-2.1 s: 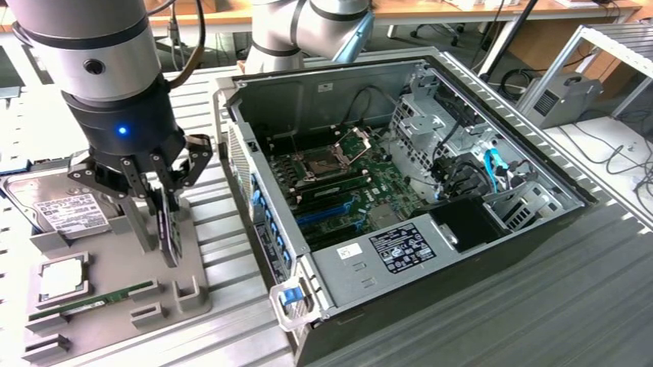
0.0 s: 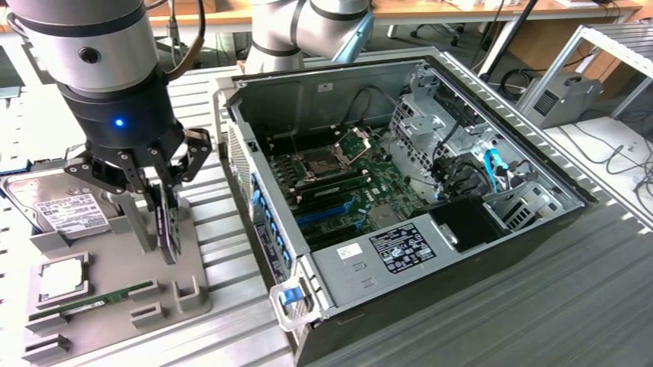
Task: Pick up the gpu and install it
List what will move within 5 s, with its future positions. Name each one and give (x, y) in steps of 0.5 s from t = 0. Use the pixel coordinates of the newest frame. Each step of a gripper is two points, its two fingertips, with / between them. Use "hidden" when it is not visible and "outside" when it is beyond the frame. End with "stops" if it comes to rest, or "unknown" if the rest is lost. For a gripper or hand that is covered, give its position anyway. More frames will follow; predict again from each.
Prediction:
graphics card (GPU): (166, 221) (166, 220) (165, 219) (164, 217) (163, 214) (163, 211) (162, 209) (161, 206) (160, 204) stops
gripper: (172, 202)/(157, 206) (172, 201)/(156, 205) (171, 200)/(156, 203) (171, 199)/(155, 202) (170, 195)/(154, 198) (167, 188)/(151, 191) (166, 183)/(149, 186) stops

